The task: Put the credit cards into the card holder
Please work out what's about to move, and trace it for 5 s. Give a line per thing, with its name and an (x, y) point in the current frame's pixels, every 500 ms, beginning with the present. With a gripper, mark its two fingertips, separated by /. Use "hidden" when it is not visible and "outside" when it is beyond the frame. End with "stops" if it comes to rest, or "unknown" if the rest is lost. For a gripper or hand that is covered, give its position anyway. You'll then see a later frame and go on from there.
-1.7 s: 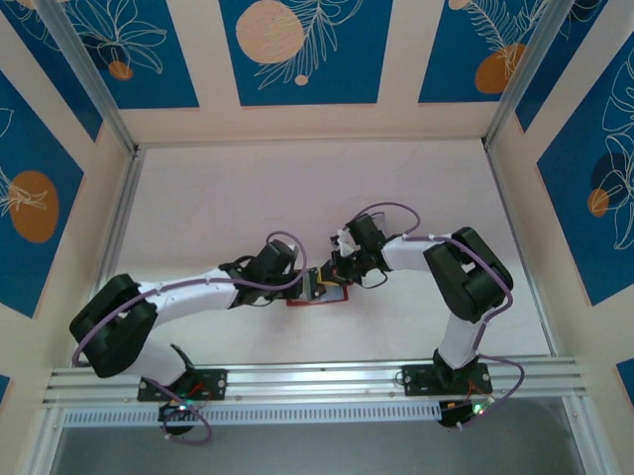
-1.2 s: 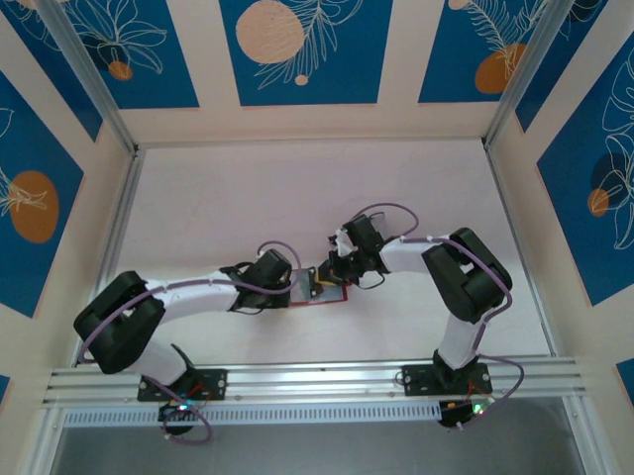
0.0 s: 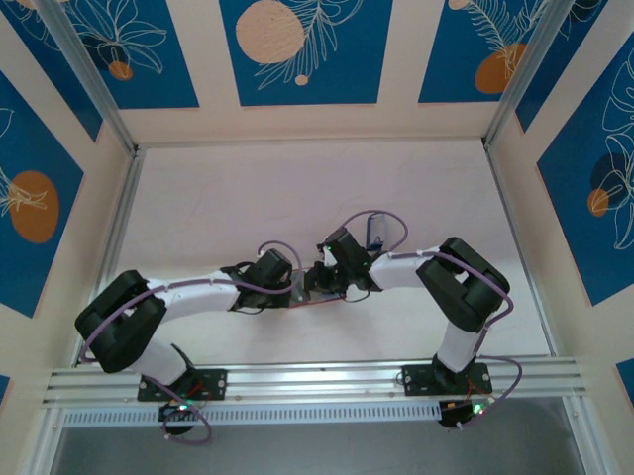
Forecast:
robot's left gripper: (283, 297)/(283, 297) (283, 296)/(283, 296) (287, 282)/(287, 282) (303, 283)/(303, 283) (299, 292)/(299, 292) (303, 290)/(303, 290) (303, 290)/(303, 290) (303, 290)/(303, 290) (303, 290)/(303, 290) (303, 290)/(303, 290) (289, 291)/(296, 291)
robot's right gripper: (304, 286)/(307, 287) (307, 284)/(316, 285) (330, 272)/(337, 272) (334, 272)/(342, 272) (332, 273)/(340, 273) (332, 275)/(341, 274) (330, 271)/(339, 269) (329, 269)/(339, 268) (326, 273)/(335, 272) (312, 277)/(321, 278) (310, 277)/(318, 279)

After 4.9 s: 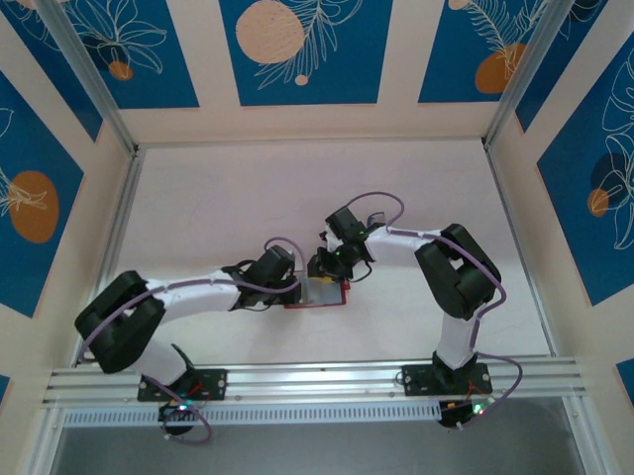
robot's left gripper: (293, 292)/(298, 292) (295, 293)/(311, 300) (308, 289)/(318, 297) (305, 292)/(305, 292) (316, 284)/(316, 284) (324, 283)/(324, 283) (320, 299)/(320, 299) (318, 299)/(318, 299) (314, 301)/(314, 301) (312, 296)/(312, 296) (291, 297)/(294, 298)
robot's right gripper: (310, 277)/(318, 279) (309, 277)/(317, 279) (308, 276)/(317, 279) (308, 276)/(316, 278) (318, 264)/(328, 266) (336, 264)/(347, 267) (338, 259)/(349, 263) (328, 257)/(332, 258) (332, 273)/(333, 273) (327, 278)/(327, 278) (326, 278)/(326, 278)

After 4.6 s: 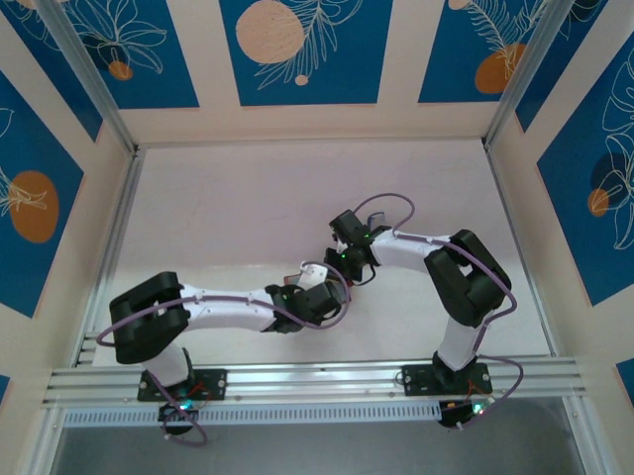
robot's left gripper: (310, 296)/(310, 296) (282, 297)/(287, 297) (288, 282)/(294, 284) (294, 285)/(298, 285) stops
robot's right gripper: (327, 278)/(327, 278) (326, 278)/(326, 278) (326, 278)/(326, 278) (327, 277)/(327, 277) (334, 278)/(334, 278) (337, 278)/(338, 278) (371, 236)/(374, 237) (387, 213)/(391, 217) (385, 216)/(388, 219) (384, 216)/(386, 218) (381, 217)/(382, 219)

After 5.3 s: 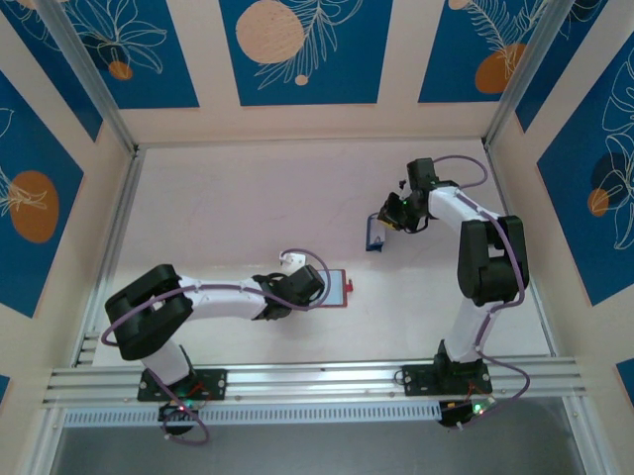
white patterned credit card: (377, 229) (378, 229) (378, 229) (378, 229) (378, 229) (377, 229) (375, 228) (375, 228) (372, 225) (368, 223) (365, 221)
robot's left gripper: (293, 287)/(295, 288) (294, 287)/(295, 288) (294, 283)/(297, 284) (287, 279)/(291, 279) (288, 283)/(292, 284) (294, 272)/(298, 272) (293, 268)/(297, 269) (300, 264)/(304, 264) (299, 264)/(303, 264) (297, 265)/(301, 265) (291, 275)/(295, 275)
robot's right gripper: (381, 220)/(384, 222) (385, 220)/(389, 222) (381, 221)/(385, 223) (381, 224)/(385, 226) (382, 224)/(387, 226) (383, 229)/(387, 230) (377, 229)/(380, 230) (375, 226)/(379, 228) (371, 227)/(375, 228) (376, 228)/(376, 228) (367, 219)/(367, 219)

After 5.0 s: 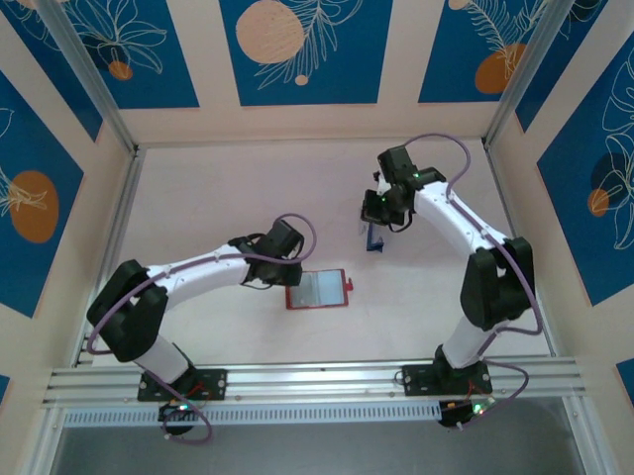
white patterned credit card: (365, 221) (333, 254) (321, 273) (322, 283) (322, 276) (318, 274) (318, 275) (318, 275) (317, 275) (315, 272) (313, 268)
robot's right gripper: (366, 219)/(366, 219) (334, 254)/(335, 254) (321, 271)/(322, 271) (324, 283)/(324, 283) (324, 274)/(324, 274) (320, 271)/(321, 271) (320, 272)/(320, 272) (320, 271)/(320, 271) (319, 272)/(319, 272) (316, 270)/(316, 270) (316, 266)/(317, 266)

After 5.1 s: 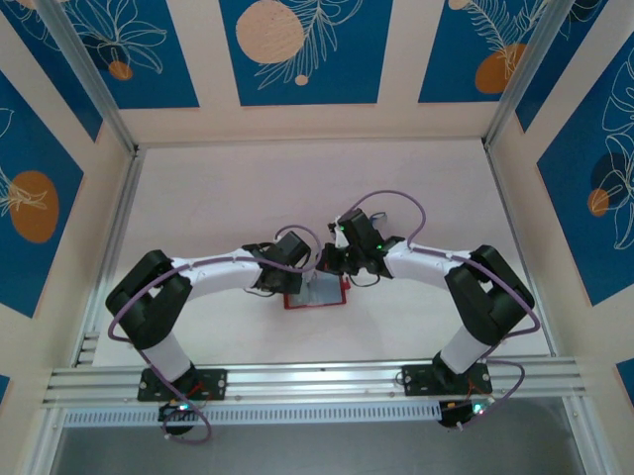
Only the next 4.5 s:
white patterned credit card: (313, 267) (315, 267) (317, 272) (317, 277) (318, 283) (316, 286) (314, 289) (311, 291) (308, 290) (305, 290)
robot's right gripper: (317, 265)/(317, 265) (319, 265)/(319, 265) (317, 266)/(317, 266) (318, 273)/(318, 273) (321, 283)/(321, 283) (318, 286)/(318, 286) (319, 291)/(319, 291) (314, 290)/(315, 290) (313, 290)/(313, 290) (306, 291)/(311, 293)

